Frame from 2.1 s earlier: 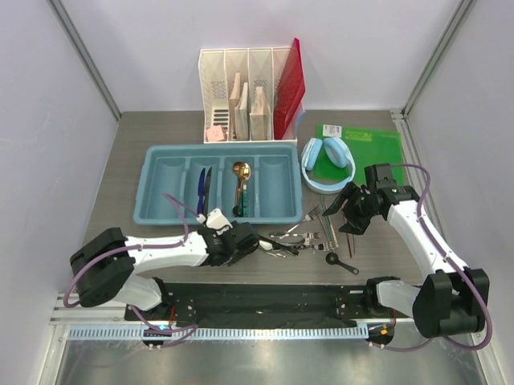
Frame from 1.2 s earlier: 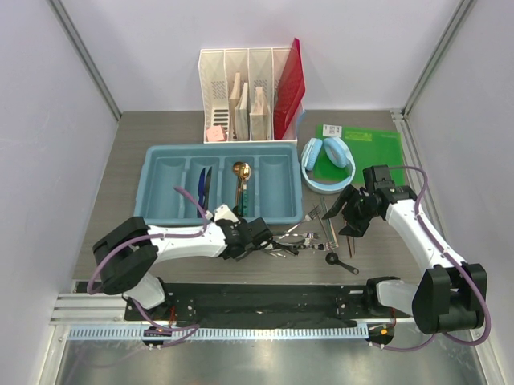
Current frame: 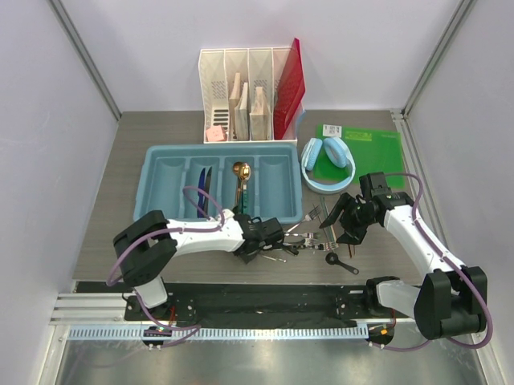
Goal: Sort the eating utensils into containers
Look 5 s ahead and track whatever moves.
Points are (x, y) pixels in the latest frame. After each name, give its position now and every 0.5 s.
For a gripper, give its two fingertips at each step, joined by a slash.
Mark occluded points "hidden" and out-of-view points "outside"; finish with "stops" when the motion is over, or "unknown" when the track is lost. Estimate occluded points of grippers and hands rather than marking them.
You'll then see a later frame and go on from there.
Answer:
silver fork: (264, 256) (245, 276) (237, 282) (235, 279) (230, 271) (229, 251) (236, 209) (250, 178) (264, 191) (269, 192) (273, 193)
slim steel fork: (263, 255) (232, 271) (225, 277) (233, 280) (238, 282) stops
robot's left gripper: (245, 257)/(252, 251) (221, 281)/(227, 276) (220, 276)/(223, 274) (217, 269)/(218, 269) (221, 251)/(221, 251) (210, 240)/(210, 240) (214, 200)/(214, 200) (255, 152)/(255, 152) (266, 178)/(266, 178) (264, 187)/(273, 189) (248, 182)/(258, 180)
robot's right gripper: (321, 227)/(336, 240) (320, 226)/(335, 239) (319, 225)/(334, 239) (319, 224)/(334, 237) (319, 222)/(333, 235) (317, 221)/(332, 235) (317, 216)/(331, 230) stops

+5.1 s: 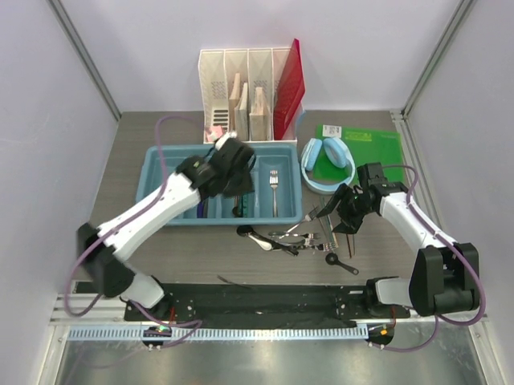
slim steel fork: (238, 282) (238, 282) (238, 282) (238, 282) (238, 282) (238, 282) (236, 281) (235, 275) (230, 259) (224, 246) (222, 241)
robot's left gripper: (243, 190)/(254, 188) (219, 269)/(230, 264) (227, 277)/(237, 270) (225, 282)/(236, 274) (223, 288)/(233, 279) (229, 284)/(239, 276) (236, 281)/(238, 280) (235, 274)/(235, 274) (234, 250)/(234, 250) (221, 243)/(221, 243) (209, 241)/(214, 239)
robot's right gripper: (319, 216)/(333, 229) (321, 225)/(336, 238) (321, 231)/(336, 243) (321, 235)/(336, 247) (321, 236)/(336, 248) (321, 236)/(336, 249) (321, 239)/(337, 251) (321, 239)/(337, 251) (321, 238)/(336, 250) (319, 234)/(334, 246) (318, 231)/(333, 244)

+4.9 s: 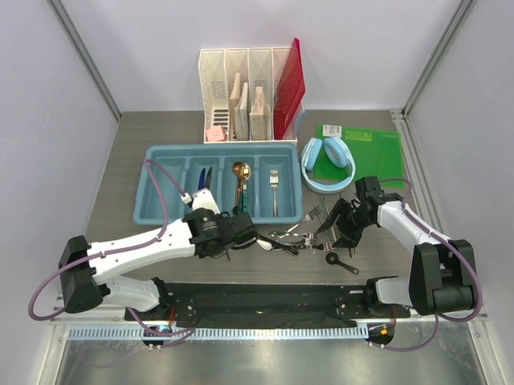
slim steel fork: (222, 241) (222, 241) (222, 241) (223, 241) (223, 246) (218, 272) (212, 271) (221, 245) (234, 225) (246, 216) (257, 206)
robot's left gripper: (218, 238)/(221, 236) (208, 246)/(215, 243) (212, 245)/(221, 242) (217, 244)/(224, 242) (223, 246)/(223, 246) (217, 271)/(217, 271) (209, 272)/(209, 272) (217, 253)/(217, 253) (243, 201)/(243, 201) (272, 181)/(272, 181) (268, 194)/(275, 194)
robot's right gripper: (319, 231)/(333, 244) (319, 231)/(333, 244) (319, 232)/(333, 245) (319, 232)/(334, 245) (319, 232)/(334, 245) (319, 231)/(334, 243) (319, 229)/(334, 242) (319, 227)/(333, 240) (317, 216)/(330, 230) (317, 212)/(330, 226) (317, 211)/(330, 225)

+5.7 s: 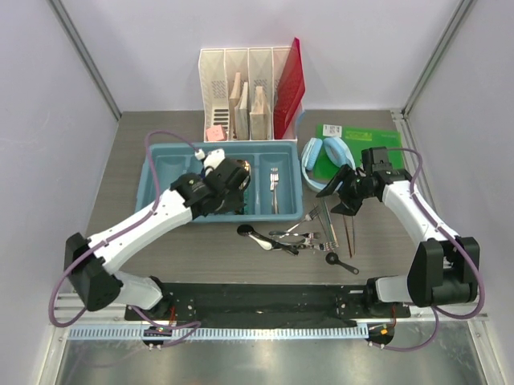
long black spoon: (266, 240) (266, 240) (266, 240) (266, 240) (266, 240) (266, 240) (266, 240) (265, 244) (251, 255) (239, 262) (235, 261)
small white spoon: (257, 240) (257, 240) (257, 240) (257, 240) (257, 240) (257, 240) (257, 240) (256, 241) (246, 250) (237, 256) (232, 258)
robot's left gripper: (228, 205)/(239, 202) (229, 240)/(241, 234) (251, 245)/(263, 239) (255, 247)/(266, 241) (252, 250)/(262, 245) (239, 256)/(250, 251) (249, 244)/(260, 238) (255, 241)/(266, 237) (242, 250)/(248, 248) (232, 259)/(233, 258) (229, 256)/(229, 256)
robot's right gripper: (318, 196)/(332, 210) (319, 195)/(332, 209) (321, 206)/(335, 220) (322, 213)/(336, 226) (322, 213)/(336, 227) (322, 214)/(335, 227) stops

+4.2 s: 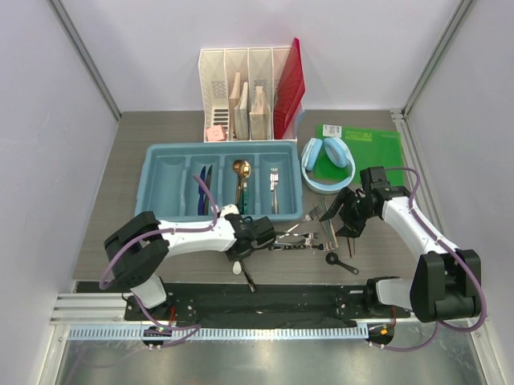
long black spoon: (240, 261) (238, 262) (233, 260) (228, 254) (222, 223) (236, 179) (239, 184) (241, 185) stops
small white spoon: (239, 255) (235, 257) (229, 259) stops
robot's left gripper: (235, 256)/(238, 255) (232, 258)/(232, 258) (231, 252)/(231, 252) (229, 246)/(229, 246) (217, 212)/(217, 212) (236, 161)/(236, 161) (241, 177)/(241, 177) (240, 182)/(247, 182) (219, 175)/(228, 174) (210, 246)/(221, 246) (218, 261)/(229, 261)
robot's right gripper: (321, 220)/(336, 233) (320, 218)/(334, 232) (319, 217)/(333, 230) (319, 212)/(332, 226) (316, 208)/(329, 222) (314, 202)/(326, 216) (313, 201)/(324, 215) (313, 202)/(324, 216) (313, 203)/(324, 217) stops

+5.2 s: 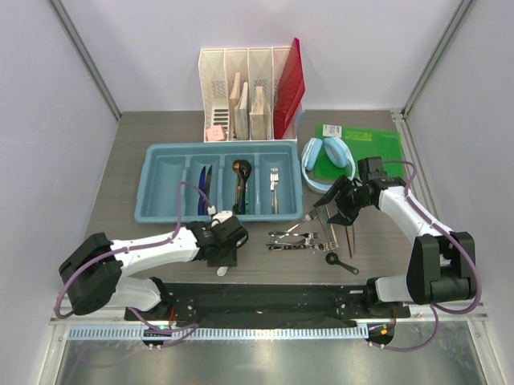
small white spoon: (229, 259) (227, 260) (229, 261) (226, 231) (231, 194) (241, 189) stops
robot's left gripper: (221, 263)/(232, 263) (227, 264)/(230, 264) (231, 264)/(231, 264) (228, 230)/(228, 230) (239, 176)/(239, 176) (244, 189)/(244, 189) (237, 191)/(243, 193) (233, 185)/(242, 185) (242, 236)/(252, 239) (275, 248)/(282, 256) (290, 246)/(296, 257)
robot's right gripper: (315, 206)/(328, 220) (316, 208)/(329, 223) (316, 209)/(329, 224) (316, 208)/(329, 223) (315, 204)/(327, 219) (314, 203)/(326, 218) (314, 203)/(326, 218) (317, 206)/(330, 220) (323, 229)/(339, 242) (325, 230)/(341, 243) (333, 231)/(349, 245)

